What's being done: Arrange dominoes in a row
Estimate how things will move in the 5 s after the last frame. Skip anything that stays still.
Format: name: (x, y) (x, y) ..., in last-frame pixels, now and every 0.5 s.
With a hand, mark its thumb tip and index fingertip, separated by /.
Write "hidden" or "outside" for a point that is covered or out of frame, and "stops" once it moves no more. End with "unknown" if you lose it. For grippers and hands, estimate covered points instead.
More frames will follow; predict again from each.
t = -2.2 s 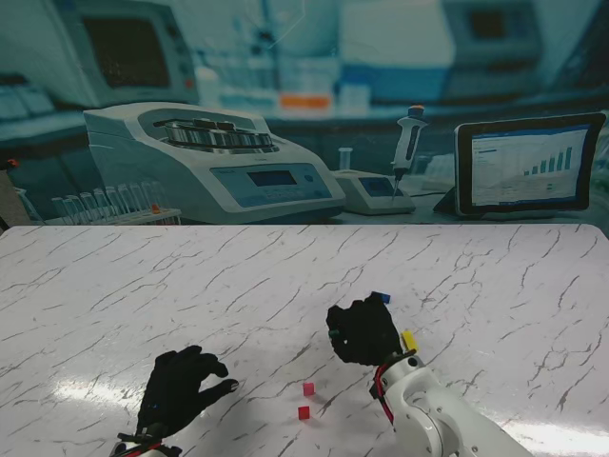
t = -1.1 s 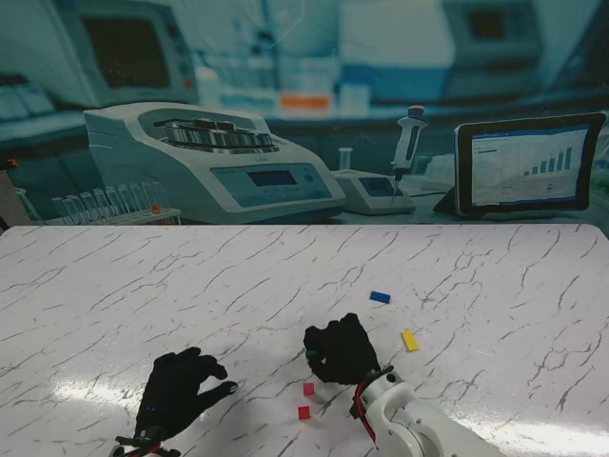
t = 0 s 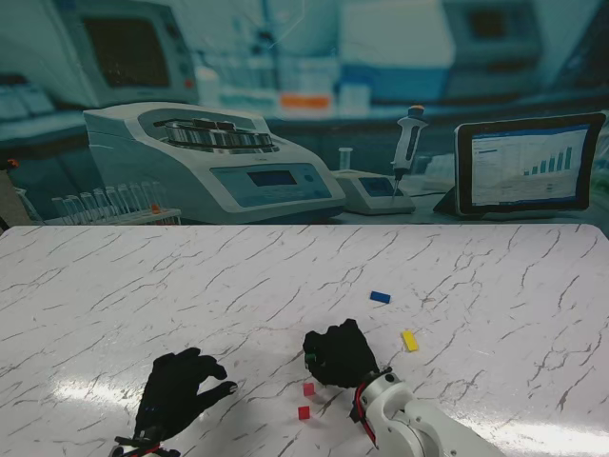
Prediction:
left hand: (235, 386)/(224, 376) (235, 386)/(224, 376) (236, 385)/(226, 374) (238, 385)/(227, 374) (240, 385)/(229, 374) (245, 382)/(233, 371) (249, 380)/(236, 369) stops
right hand: (311, 364)/(308, 352) (315, 367)/(309, 352) (322, 368)/(315, 349) (352, 357)/(343, 335) (383, 346)/(373, 319) (412, 340)/(395, 316) (422, 344)/(399, 324) (420, 349)/(396, 336) (421, 349)/(399, 339) (420, 347)/(402, 339) (417, 343)/(400, 334)

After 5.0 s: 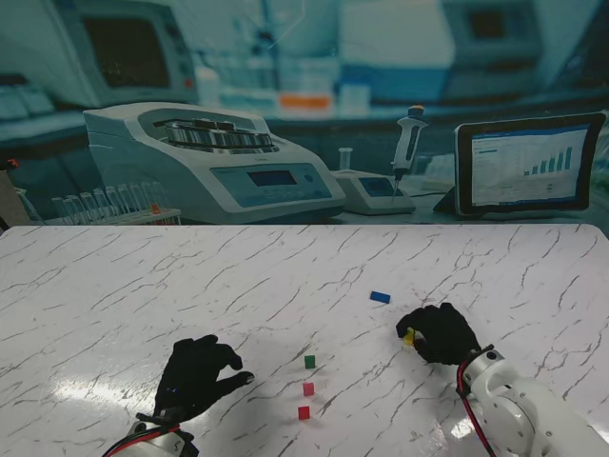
right hand: (417, 343)/(400, 334) (413, 337)/(398, 327) (417, 336)/(397, 322) (418, 332)/(399, 321) (418, 332)/(404, 324) (419, 332)/(408, 325) (418, 334)/(409, 326) (417, 334)/(407, 326) (414, 334)/(404, 327) stops

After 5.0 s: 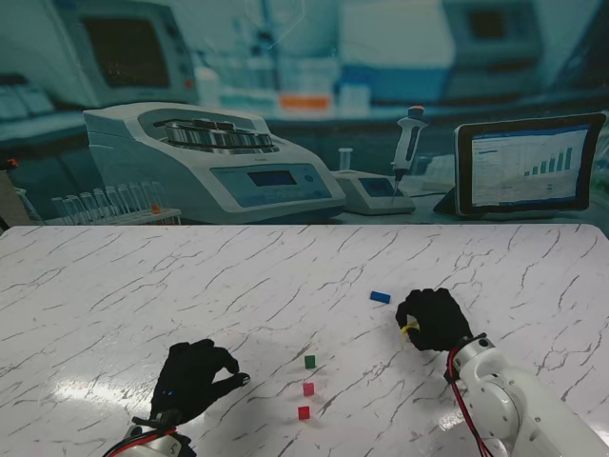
yellow domino: (409, 328) (404, 326) (398, 325) (389, 323) (371, 325) (347, 325) (327, 327) (315, 331) (312, 333) stops
right hand: (410, 332)/(402, 325) (405, 329)/(398, 321) (400, 328)/(392, 320) (391, 328)/(385, 318) (372, 329)/(367, 318) (349, 329)/(344, 318) (327, 331)/(323, 320) (316, 334)/(311, 323) (312, 337)/(308, 326) stops

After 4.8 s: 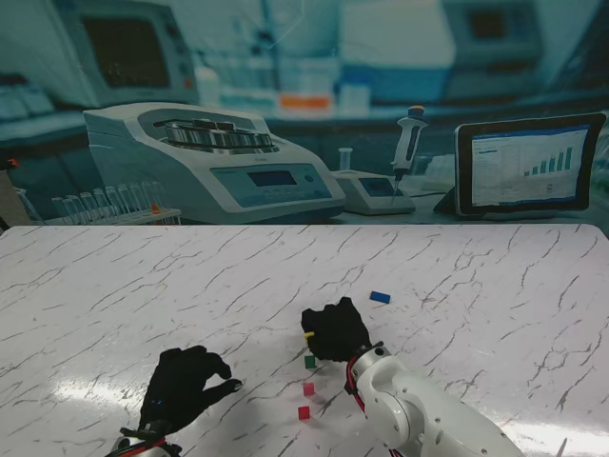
right hand: (310, 340)/(307, 328) (311, 341)/(307, 329) (313, 342)/(307, 329) (316, 343)/(308, 328) (326, 344)/(317, 326) (340, 335)/(333, 311) (358, 315)/(356, 288) (371, 306)/(371, 280) (375, 304)/(376, 280) (374, 301)/(375, 280) (373, 296)/(373, 281)

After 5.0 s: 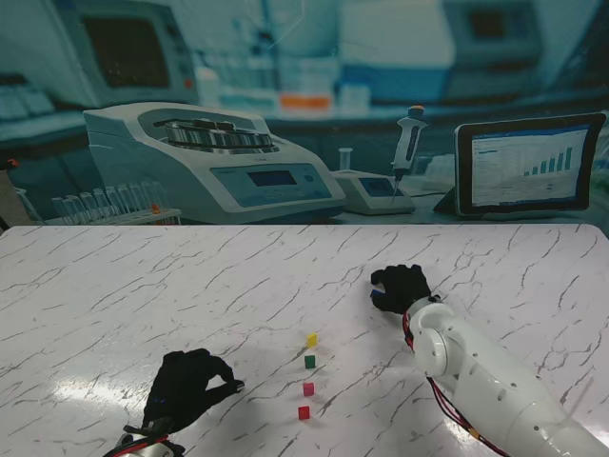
blue domino: (380, 295) (380, 295) (380, 296) (380, 298) (380, 301) (382, 306) (383, 308) (382, 310) (381, 310) stops
right hand: (373, 296)/(373, 281) (375, 299)/(372, 282) (378, 302)/(374, 286) (379, 304)/(375, 290) (380, 307)/(376, 293) (382, 311)/(378, 299) (383, 313)/(380, 302) (383, 314)/(379, 304) (382, 315)/(376, 306) stops

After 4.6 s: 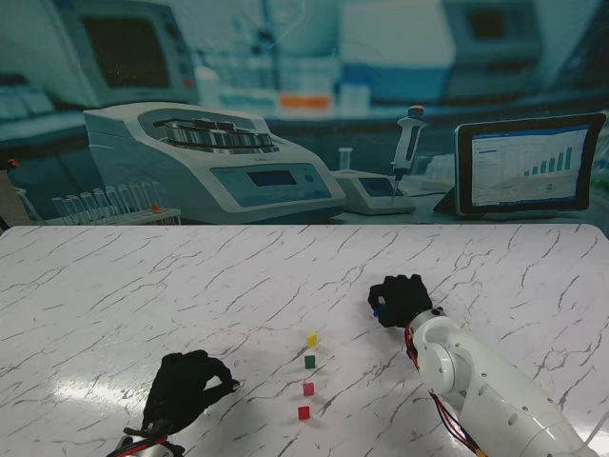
blue domino: (380, 311) (376, 309) (371, 307) (356, 307) (341, 307) (328, 309) (319, 312) (314, 315) stops
right hand: (381, 317)/(375, 307) (377, 314)/(371, 304) (372, 312)/(366, 302) (357, 312)/(352, 301) (343, 312)/(338, 301) (329, 316)/(325, 302) (320, 319)/(317, 305) (315, 321)/(312, 307) stops

